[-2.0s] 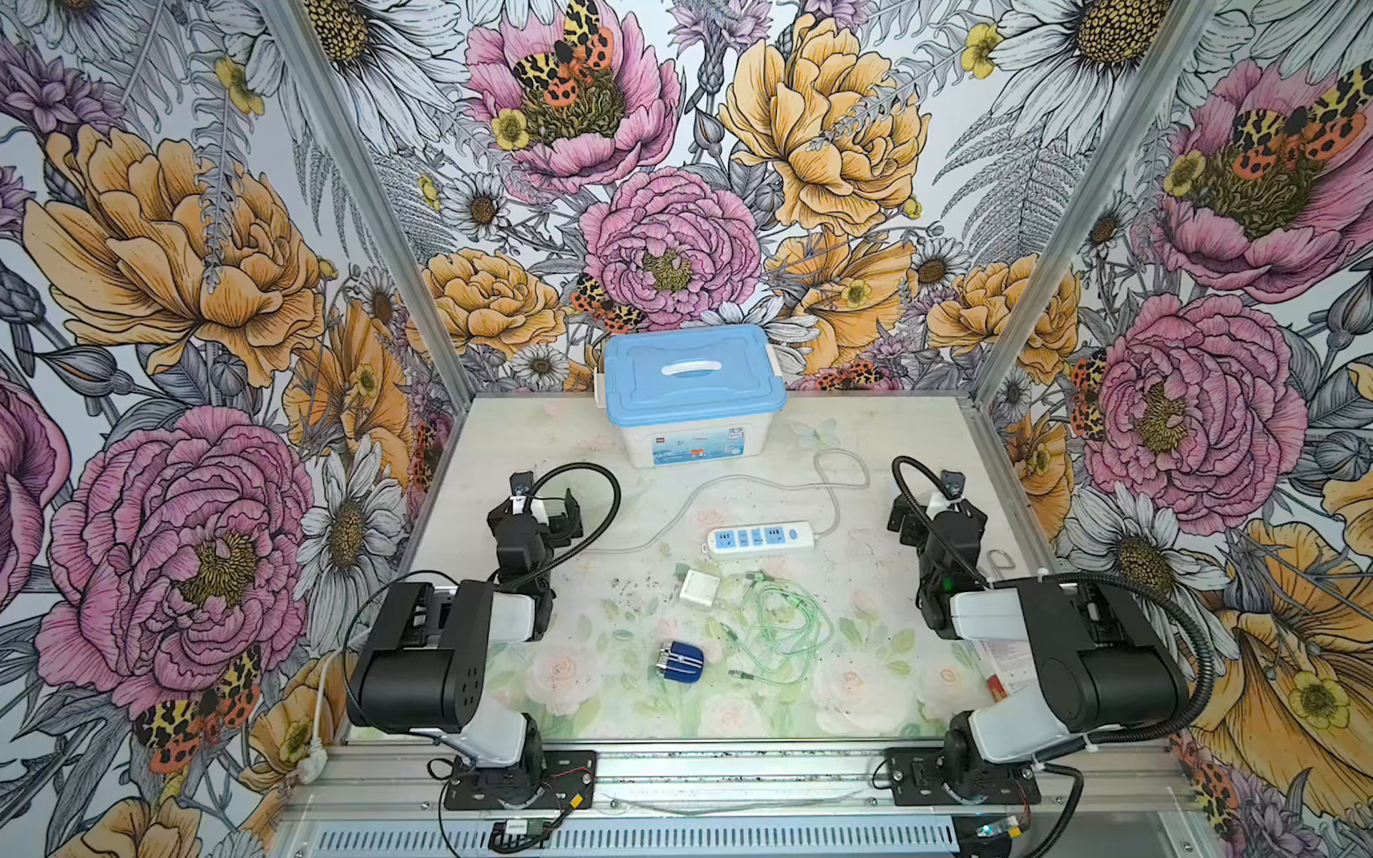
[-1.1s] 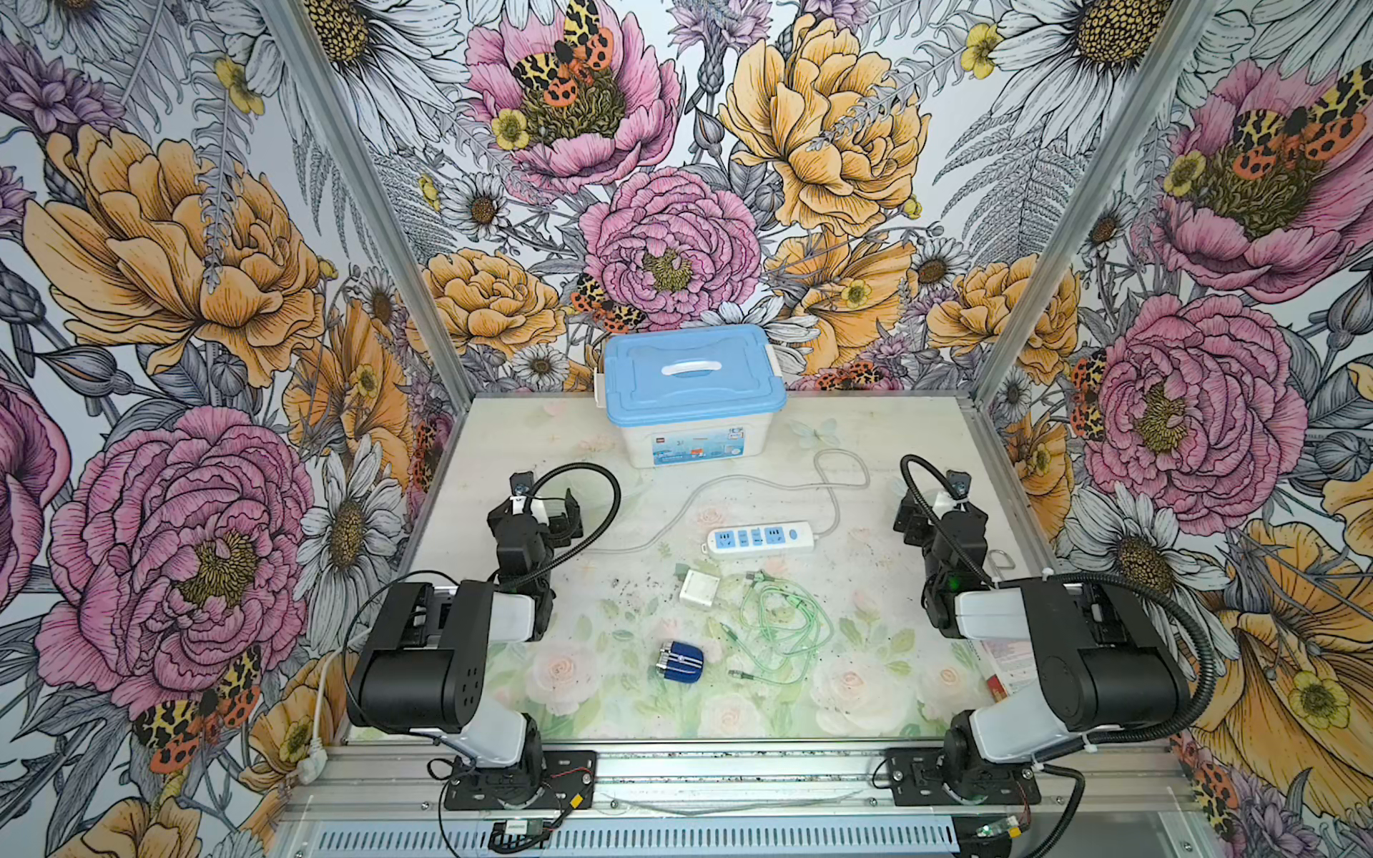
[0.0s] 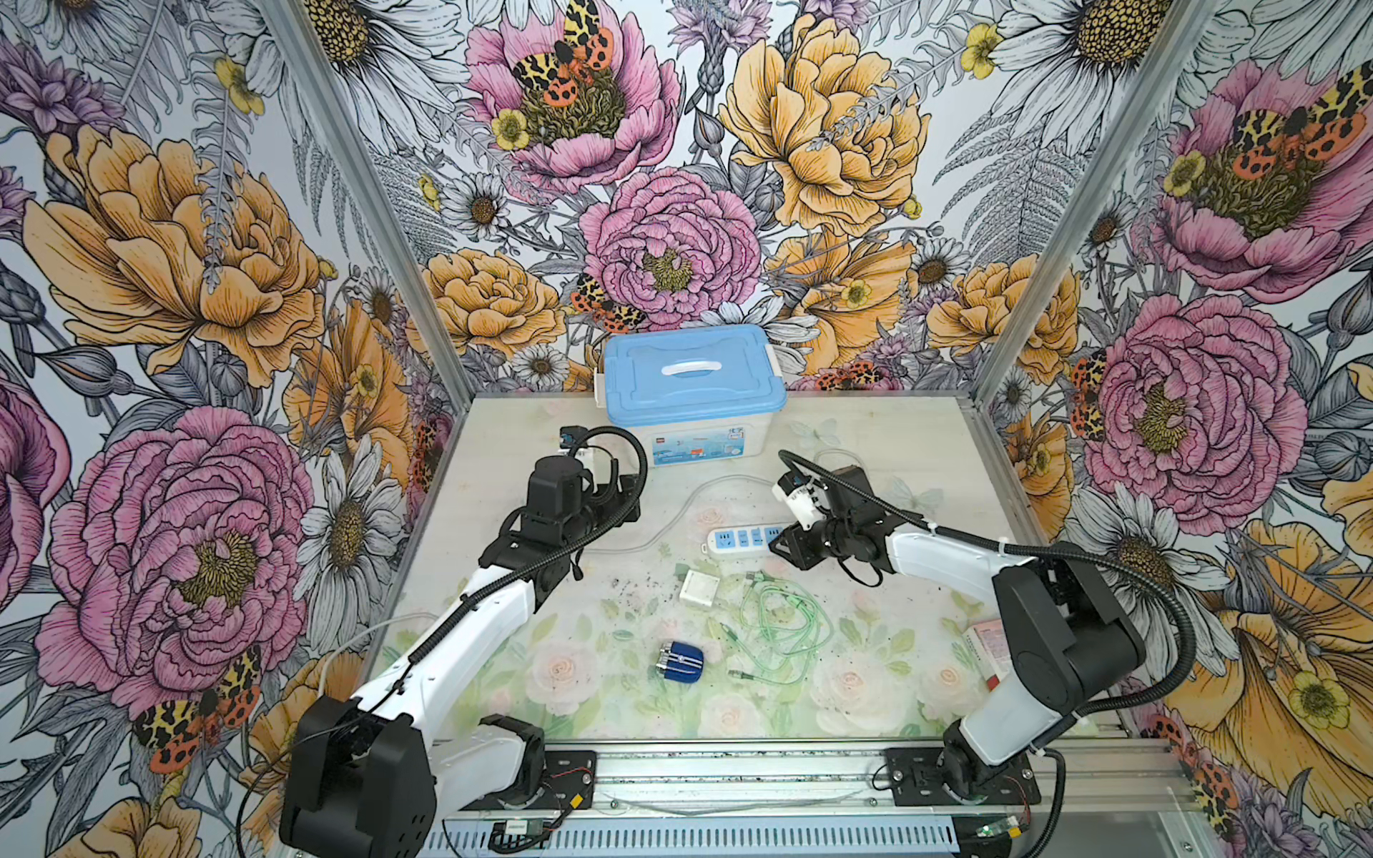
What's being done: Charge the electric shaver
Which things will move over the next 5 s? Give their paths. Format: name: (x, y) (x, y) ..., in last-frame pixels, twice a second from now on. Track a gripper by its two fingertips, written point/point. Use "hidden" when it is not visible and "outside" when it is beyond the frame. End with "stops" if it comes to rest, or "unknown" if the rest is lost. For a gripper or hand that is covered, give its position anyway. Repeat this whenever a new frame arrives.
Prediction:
robot's left gripper: (585, 481)/(637, 479) (594, 486)/(644, 484) (600, 488)/(649, 487) (602, 489)/(650, 487) (657, 496)/(693, 501) (717, 516)/(731, 521) (727, 522)/(736, 526) stops
robot's right gripper: (771, 547)/(781, 541) (756, 568)/(765, 562) (755, 581)/(764, 574) (761, 577)/(763, 575) (745, 549)/(747, 547) (732, 538)/(733, 536) (730, 537)/(731, 536) (730, 535)/(732, 534) (730, 535)/(731, 533) (734, 530)/(741, 523) (750, 532)/(757, 524)

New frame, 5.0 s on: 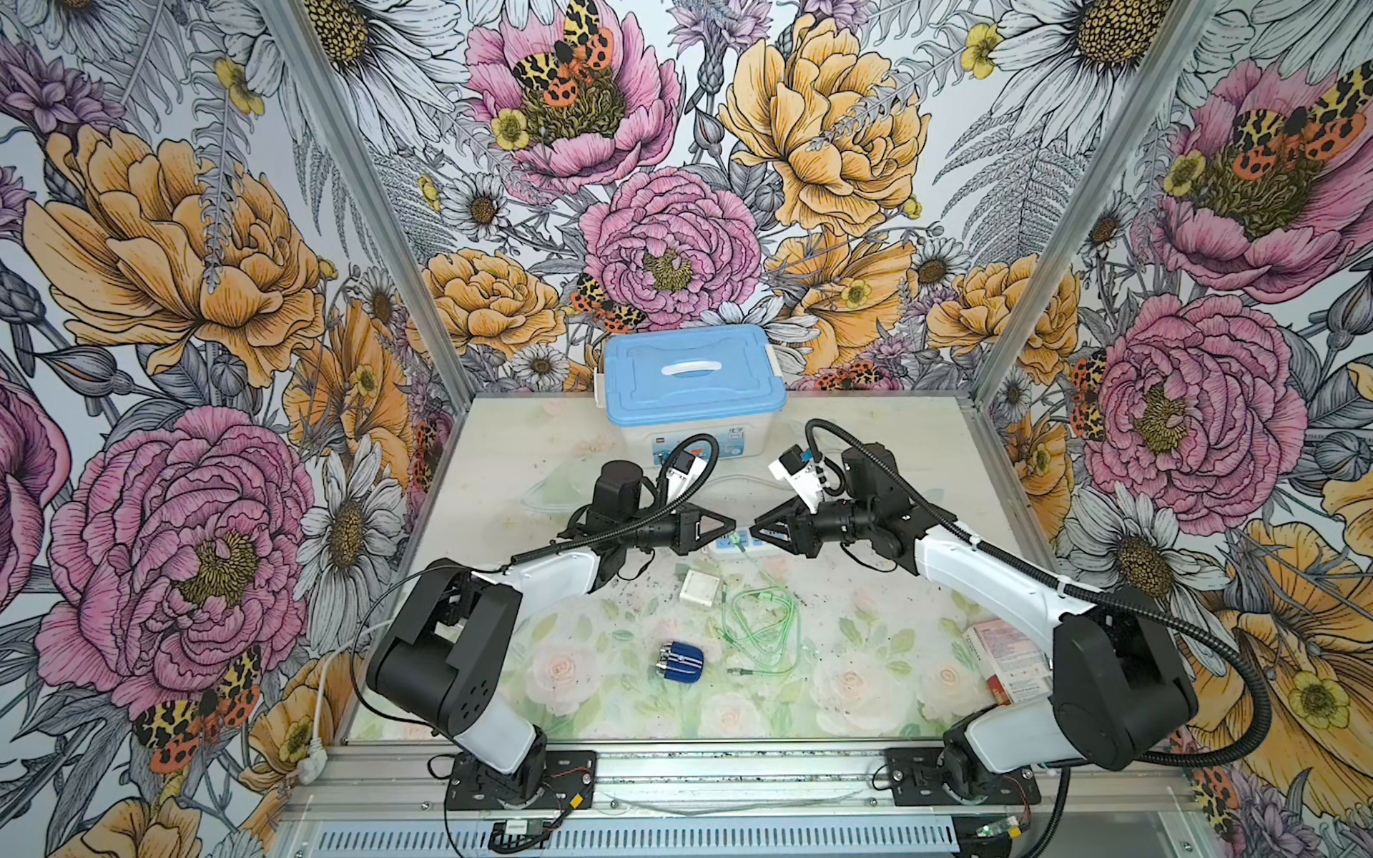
robot's left gripper: (733, 524)/(734, 525) (732, 526)/(734, 527) (734, 525)/(735, 525) (715, 521)/(725, 525) (666, 514)/(710, 542) (676, 566)/(690, 622) (697, 552)/(699, 607) (698, 567)/(698, 615) (702, 580)/(703, 610) stops
robot's right gripper: (750, 532)/(757, 524) (740, 545)/(744, 538) (731, 540)/(732, 538) (733, 539)/(734, 536) (761, 552)/(762, 551) (769, 552)/(771, 551) (774, 549)/(776, 548) stops

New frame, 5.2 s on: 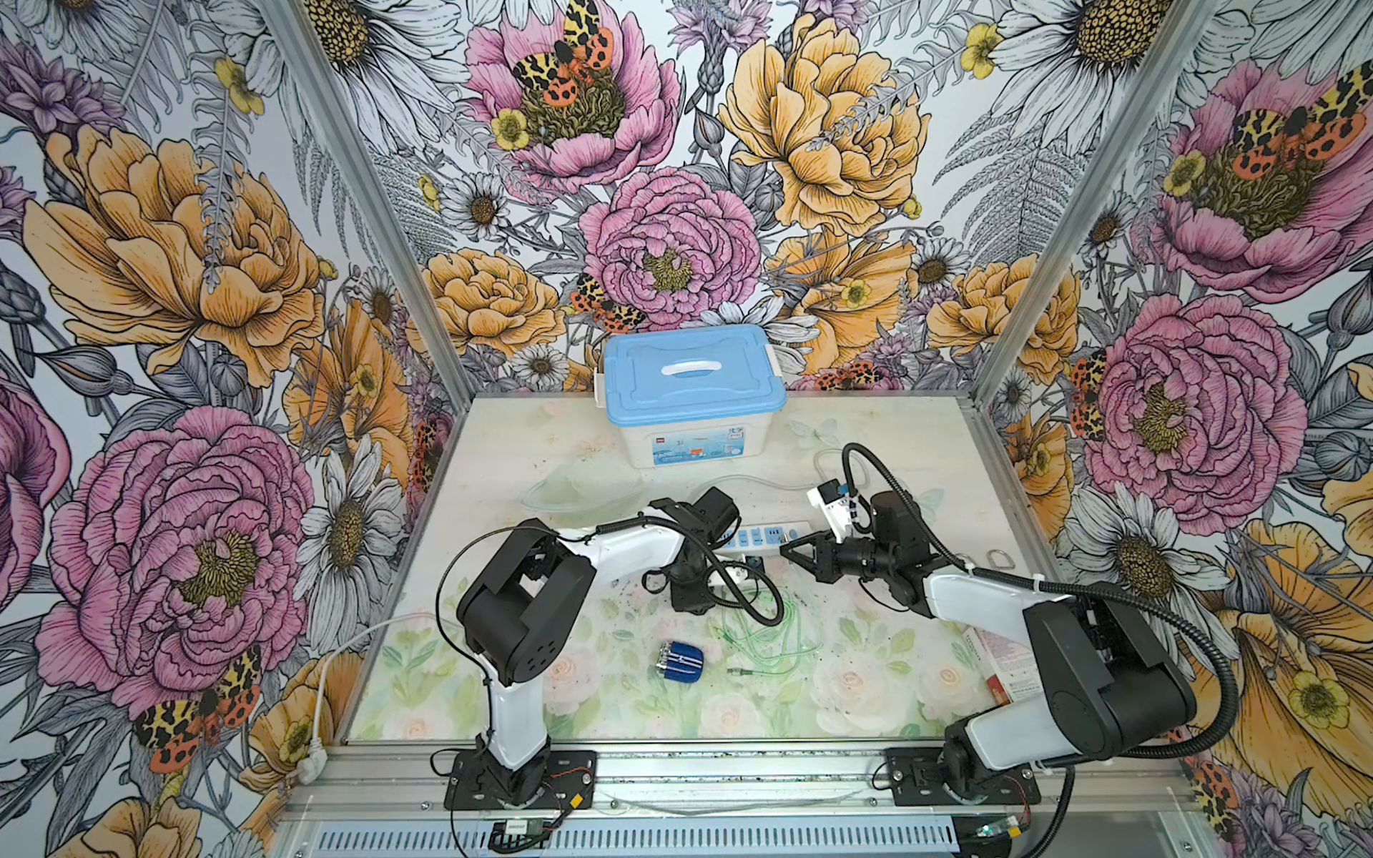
robot's left gripper: (695, 583)/(697, 610) (677, 581)/(685, 609) (686, 563)/(697, 595) (696, 579)/(702, 614) (700, 577)/(704, 613) (701, 583)/(703, 618) (701, 587)/(702, 622) (699, 592)/(698, 628) (703, 605)/(695, 640) stops
robot's right gripper: (782, 549)/(784, 548) (779, 554)/(781, 553) (741, 587)/(742, 586) (730, 612)/(732, 611) (729, 616)/(730, 615) (727, 618)/(728, 617) (725, 621)/(726, 620) (722, 628)/(723, 628) (722, 643)/(723, 642) (724, 648)/(725, 647) (725, 654)/(726, 653)

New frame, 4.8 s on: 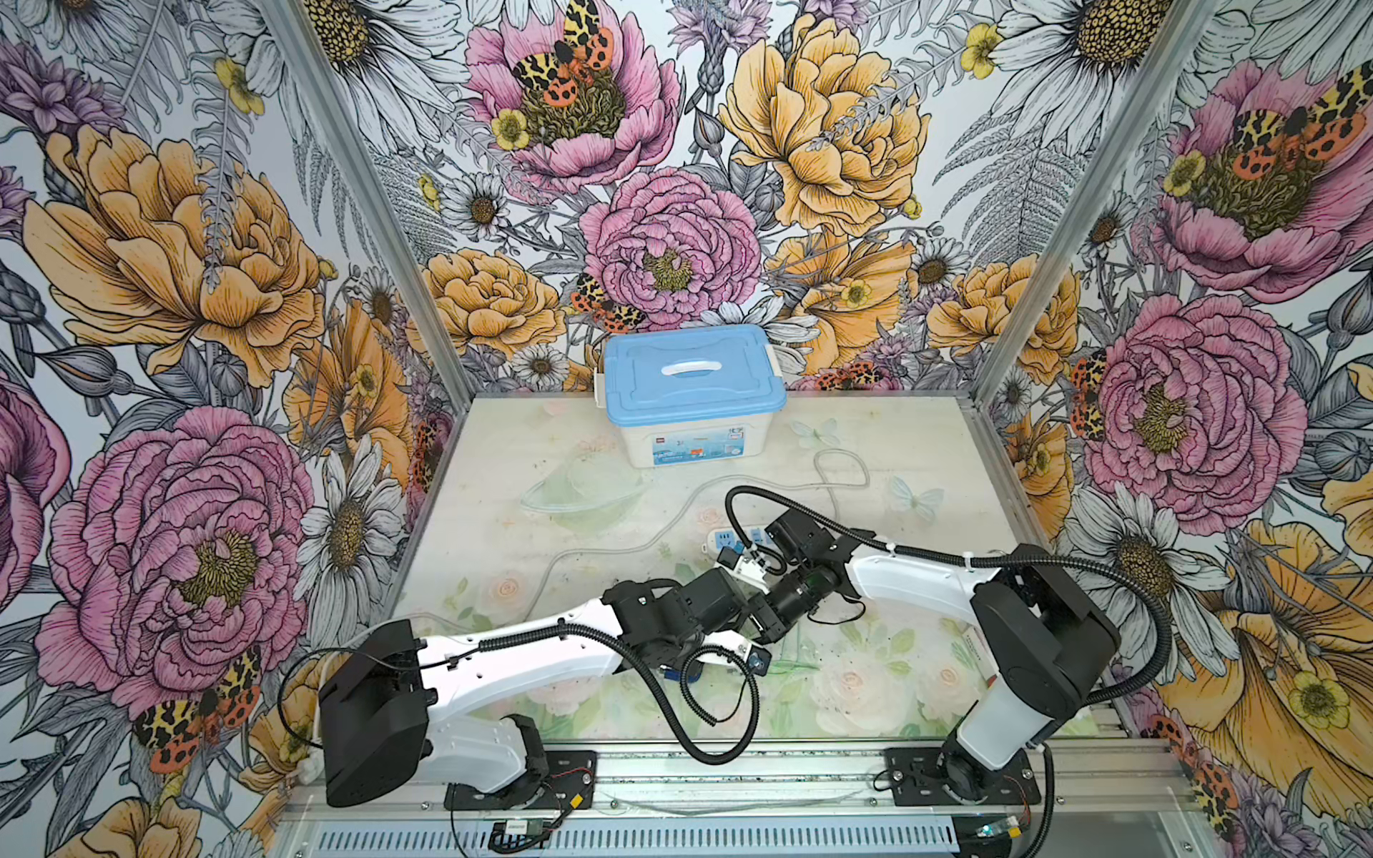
robot's left gripper: (710, 609)/(697, 643) (714, 622)/(700, 656) (717, 627)/(702, 661) (723, 617)/(710, 651) (723, 617)/(711, 651) (724, 636)/(708, 668) (721, 632)/(709, 667) (717, 628)/(712, 665) (716, 624)/(713, 661) stops

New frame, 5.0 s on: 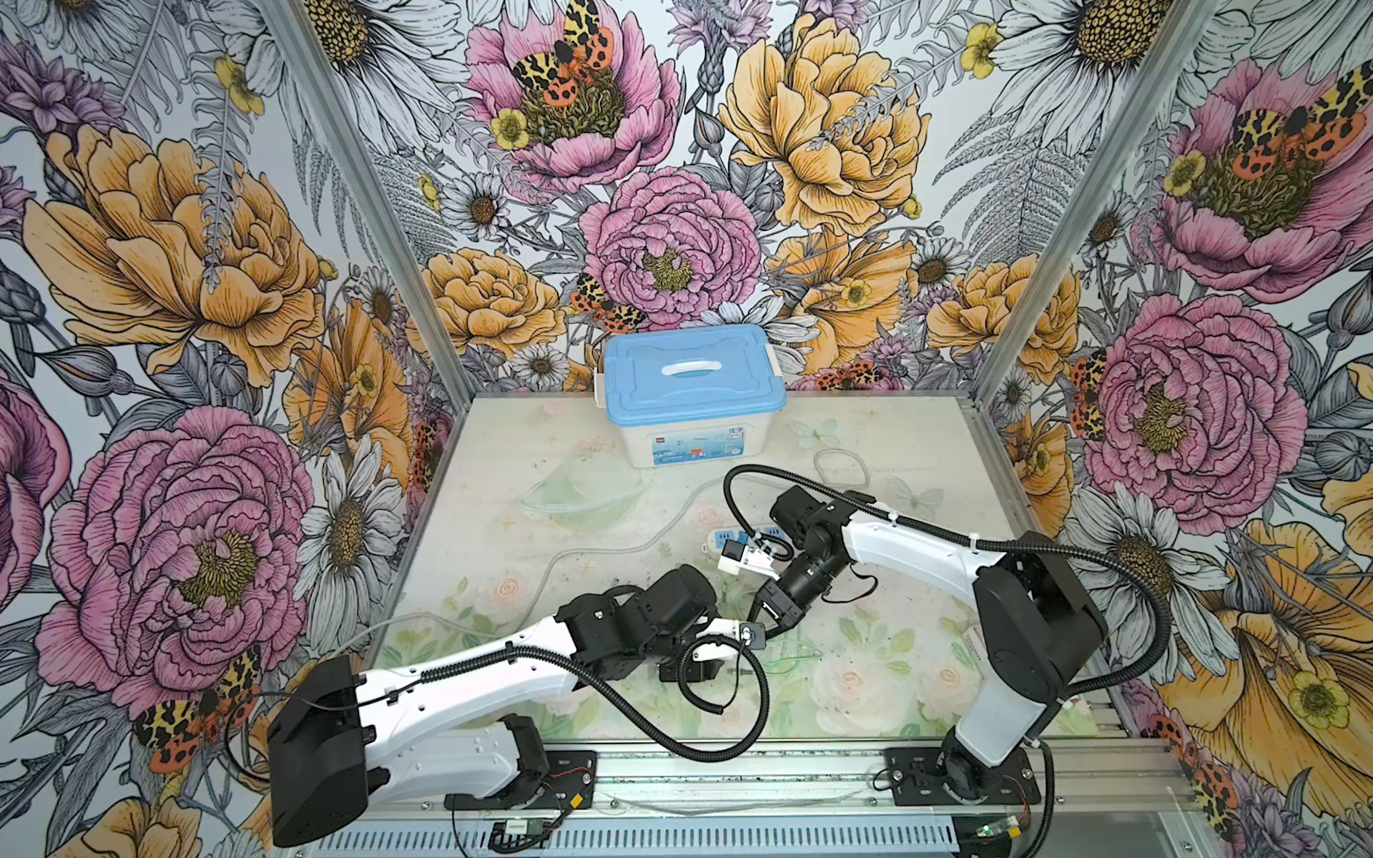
white charger adapter: hidden hidden hidden (712, 637) (706, 617) (714, 606) (729, 602) hidden hidden hidden hidden
robot's left gripper: (721, 623)/(721, 661) (720, 617)/(722, 655) (718, 614)/(722, 652) (720, 584)/(733, 618) (706, 560)/(725, 590) (724, 546)/(744, 573) (745, 541)/(765, 571) (734, 530)/(764, 568) (626, 469)/(685, 493) (567, 477)/(629, 484) (561, 478)/(622, 482)
robot's right gripper: (743, 643)/(744, 642) (736, 635)/(737, 635) (734, 632)/(735, 632) (746, 593)/(750, 588) (798, 540)/(815, 531) (760, 563)/(778, 552) (744, 557)/(761, 549) (746, 550)/(756, 547) (772, 520)/(786, 518) stops

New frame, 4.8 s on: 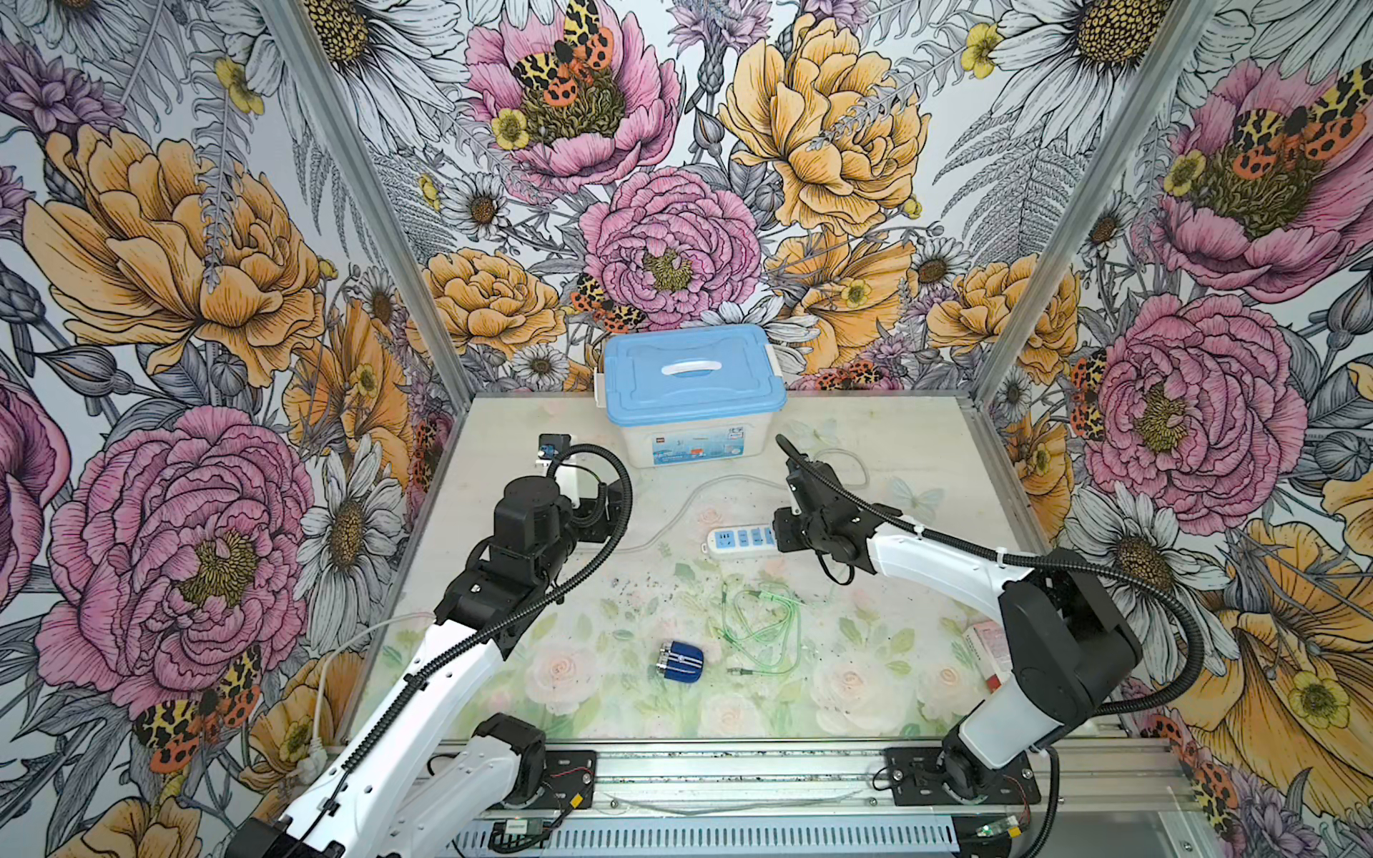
robot's left gripper: (561, 478)/(622, 482) (560, 478)/(621, 481) (560, 478)/(621, 481) (562, 484)/(622, 486) (564, 489)/(623, 491) (562, 486)/(622, 488) (563, 486)/(623, 490) (558, 494)/(619, 501) (549, 499)/(608, 501) stops
robot's right gripper: (777, 525)/(792, 523) (773, 524)/(789, 522) (764, 516)/(780, 515) (763, 514)/(779, 513) (772, 531)/(797, 529) (768, 546)/(795, 545) (732, 541)/(750, 539) (731, 607)/(744, 595) (750, 675)/(761, 659) (745, 676)/(755, 664) (742, 676)/(749, 667)

